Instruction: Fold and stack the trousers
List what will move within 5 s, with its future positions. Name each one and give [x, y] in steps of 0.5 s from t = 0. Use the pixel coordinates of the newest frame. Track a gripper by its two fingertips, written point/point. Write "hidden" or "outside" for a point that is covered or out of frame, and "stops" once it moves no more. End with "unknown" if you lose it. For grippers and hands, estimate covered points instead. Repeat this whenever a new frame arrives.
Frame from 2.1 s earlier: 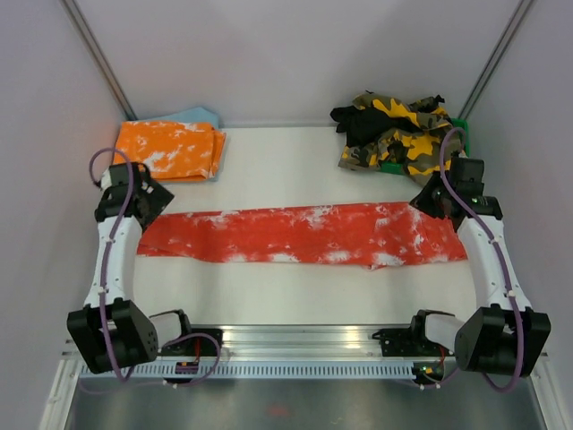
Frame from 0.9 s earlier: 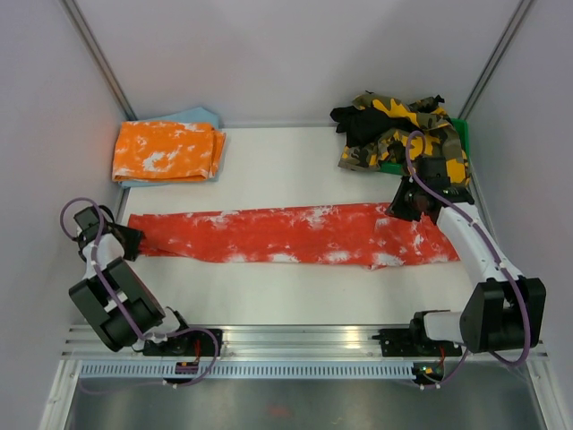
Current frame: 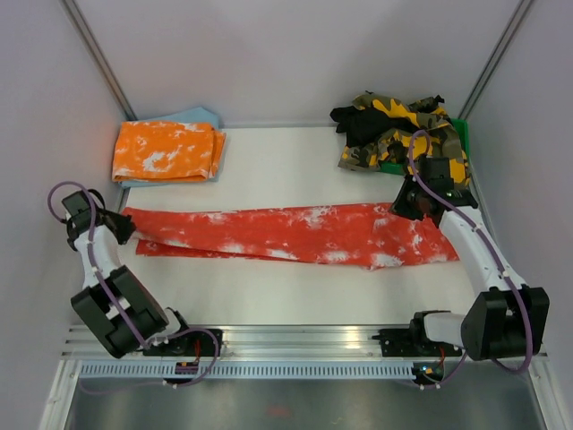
robot's left gripper: [133, 228]/[133, 228] [123, 242]/[137, 217] [137, 236]/[148, 219] [171, 230]/[171, 230] [169, 230]/[169, 230] [140, 200]/[162, 178] [152, 259]/[163, 230] [152, 275]/[155, 247] [146, 260]/[148, 242] [147, 242]/[147, 242] [124, 221]/[124, 221]
robot's right gripper: [389, 209]/[392, 211] [388, 211]/[391, 212] [399, 209]/[407, 213] [415, 234]/[418, 236] [418, 234]/[420, 235] [429, 174]/[456, 191] [415, 192]/[438, 210] [409, 190]/[430, 209] [414, 191]/[437, 211] [418, 195]/[442, 214] [399, 189]/[423, 206]

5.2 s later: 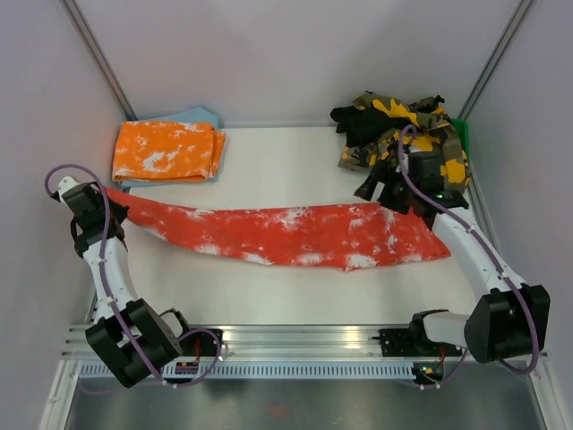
red and white tie-dye trousers: [291, 234] [287, 232] [283, 232] [280, 231] [280, 231] [288, 233] [300, 235] [316, 237] stops
robot's left gripper: [118, 209]/[118, 209] [135, 186]/[135, 186] [146, 184]/[146, 184] [151, 180]/[151, 180] [152, 179]/[152, 179] [179, 180]/[179, 180] [206, 200]/[206, 200] [250, 230]/[250, 230] [276, 235]/[276, 235] [278, 234]/[303, 237] [275, 216]/[299, 215]
robot's right gripper: [356, 193]/[380, 202] [261, 238]/[261, 238] [215, 246]/[215, 246] [193, 249]/[193, 249] [217, 230]/[217, 230] [246, 229]/[246, 229] [331, 159]/[331, 159] [359, 177]/[360, 178] [353, 192]/[356, 194] [349, 201]/[353, 204] [317, 217]/[335, 222]

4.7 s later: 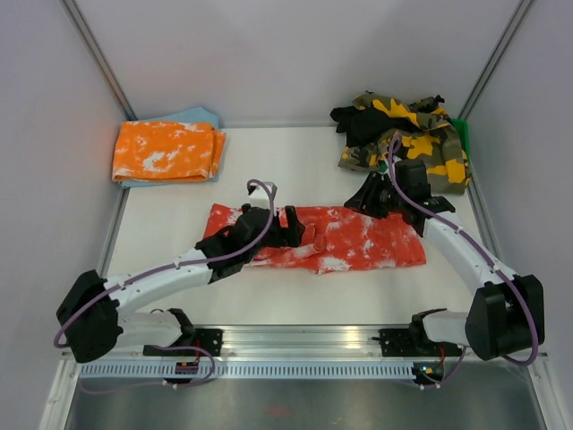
robot's left gripper: [275, 224]/[303, 226] [287, 236]/[298, 237] [306, 270]/[312, 272] [306, 260]/[313, 263] [255, 247]/[270, 246] [249, 250]/[264, 249] [246, 255]/[261, 253] [245, 257]/[260, 255] [245, 258]/[260, 256] [242, 256]/[257, 254] [234, 256]/[251, 252]
robot's right gripper: [344, 205]/[352, 208] [312, 231]/[330, 236] [312, 236]/[327, 241] [309, 231]/[316, 234] [296, 198]/[296, 198] [309, 205]/[309, 205] [321, 236]/[321, 236] [318, 239]/[334, 243] [306, 245]/[321, 249] [305, 233]/[305, 233] [291, 200]/[291, 200]

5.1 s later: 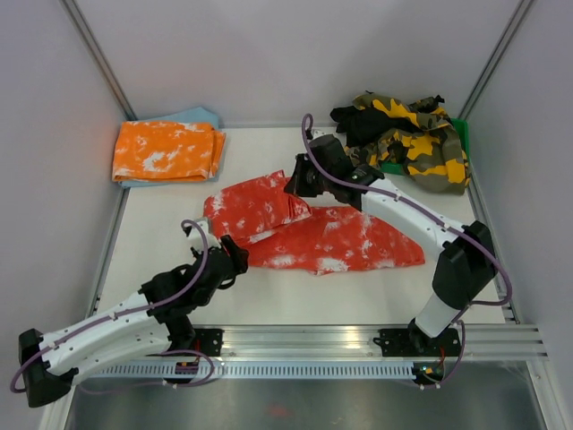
robot's left gripper: [229, 255]/[246, 250] [212, 259]/[235, 249] [211, 259]/[233, 248] [210, 255]/[231, 242] [211, 254]/[233, 242] [209, 254]/[232, 238] [202, 250]/[226, 231] [204, 250]/[227, 232] [182, 240]/[203, 219] [174, 235]/[196, 214] [179, 240]/[200, 220]
robot's right gripper: [287, 189]/[287, 189] [297, 222]/[297, 222] [287, 198]/[287, 198] [298, 223]/[298, 223] [308, 231]/[317, 233] [304, 209]/[327, 210] [307, 244]/[325, 245] [307, 236]/[307, 236] [262, 190]/[262, 190] [289, 235]/[289, 235] [293, 210]/[318, 210]

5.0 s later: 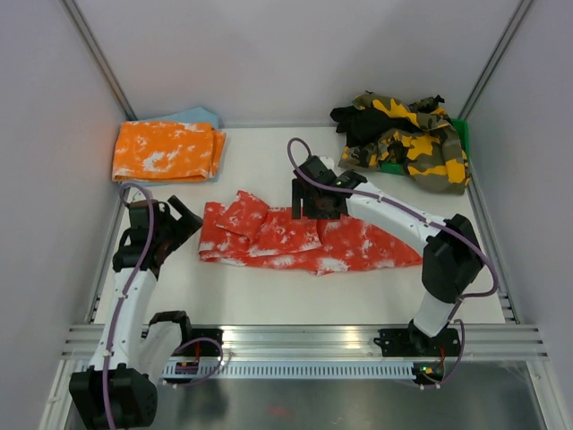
robot's left gripper: [178, 239]/[200, 220] [174, 246]/[195, 226] [187, 266]/[201, 248] [196, 261]/[207, 246] [204, 264]/[206, 260] [204, 262]/[206, 259] [204, 258]/[208, 253] [197, 240]/[207, 230] [193, 244]/[212, 227] [200, 243]/[218, 229] [203, 237]/[220, 225]
robot's right gripper: [296, 216]/[322, 216] [237, 217]/[262, 213] [221, 234]/[246, 224] [238, 235]/[257, 225] [255, 232]/[260, 230] [287, 223]/[300, 222] [291, 215]/[311, 216] [302, 231]/[302, 231] [308, 241]/[308, 241] [297, 236]/[297, 236] [311, 193]/[318, 193]

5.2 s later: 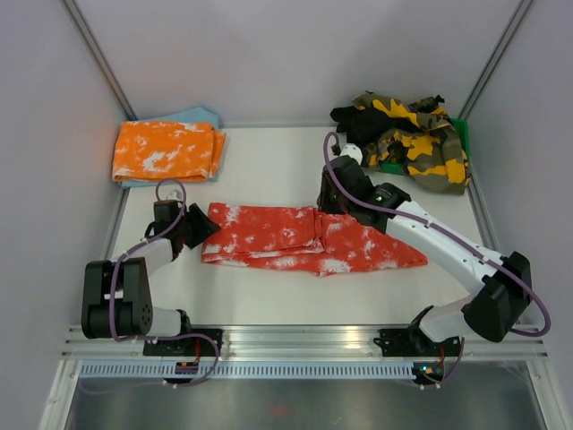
red and white tie-dye trousers: [312, 237] [302, 232] [283, 224] [290, 224] [313, 228] [325, 231] stops
robot's left gripper: [208, 235]/[218, 227] [209, 222]/[209, 222] [193, 176]/[193, 176] [246, 171]/[246, 171] [313, 180]/[313, 180] [352, 223]/[352, 223] [361, 219]/[361, 219] [332, 211]/[364, 206] [247, 235]/[273, 224] [245, 237]/[271, 226] [247, 240]/[273, 230]
robot's right gripper: [318, 201]/[326, 201] [338, 234]/[341, 234] [297, 237]/[298, 237] [273, 229]/[274, 229] [395, 167]/[405, 173] [423, 180]/[433, 187] [418, 186]/[429, 192] [403, 186]/[417, 194] [360, 219]/[376, 225] [363, 238]/[378, 243] [375, 229]/[375, 229]

